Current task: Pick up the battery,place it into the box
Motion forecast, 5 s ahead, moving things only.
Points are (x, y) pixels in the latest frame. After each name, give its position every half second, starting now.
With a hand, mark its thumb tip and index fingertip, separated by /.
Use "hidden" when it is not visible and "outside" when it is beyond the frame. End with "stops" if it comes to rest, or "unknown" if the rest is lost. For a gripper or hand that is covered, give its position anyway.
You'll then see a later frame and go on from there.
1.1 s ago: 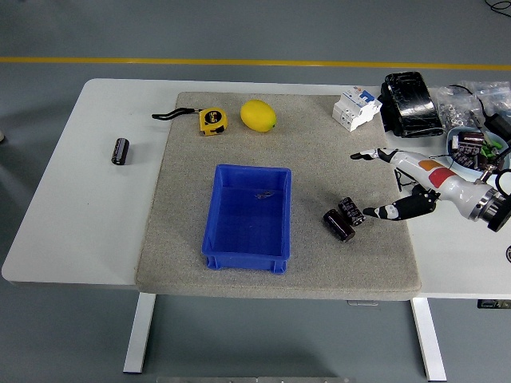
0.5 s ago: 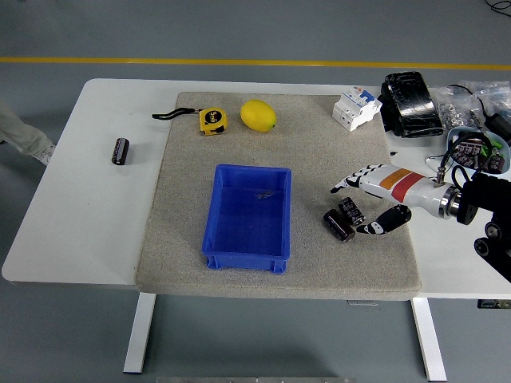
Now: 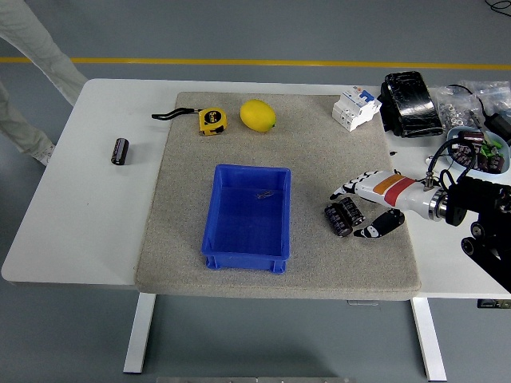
black cylindrical battery with white print: (351, 211) (352, 212) (349, 207) (319, 181) (260, 184) (249, 229) (244, 246) stops
dark brown cylindrical battery: (338, 220) (328, 223) stops
white and black robot hand: (354, 234)/(330, 199) (356, 230)/(335, 199) (354, 223)/(334, 196) (324, 199)/(302, 171) (269, 197)/(238, 165) (272, 216)/(226, 162) (314, 213)/(271, 149) (341, 233)/(303, 177) (343, 244)/(309, 198) (338, 248)/(310, 206) (335, 241)/(316, 208)

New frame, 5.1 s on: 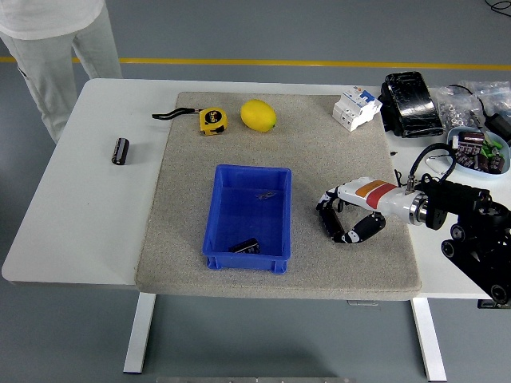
dark brown cylindrical battery: (331, 223) (326, 194) (275, 173) (260, 198) (256, 233) stops
white and black robot hand: (335, 239)/(317, 207) (330, 214)/(311, 181) (280, 193)/(258, 159) (287, 186)/(264, 134) (312, 182)/(288, 108) (381, 161)/(364, 104) (443, 139)/(426, 105) (489, 105)/(462, 100) (492, 111)/(466, 107) (495, 117)/(470, 118) (493, 118)/(469, 125)

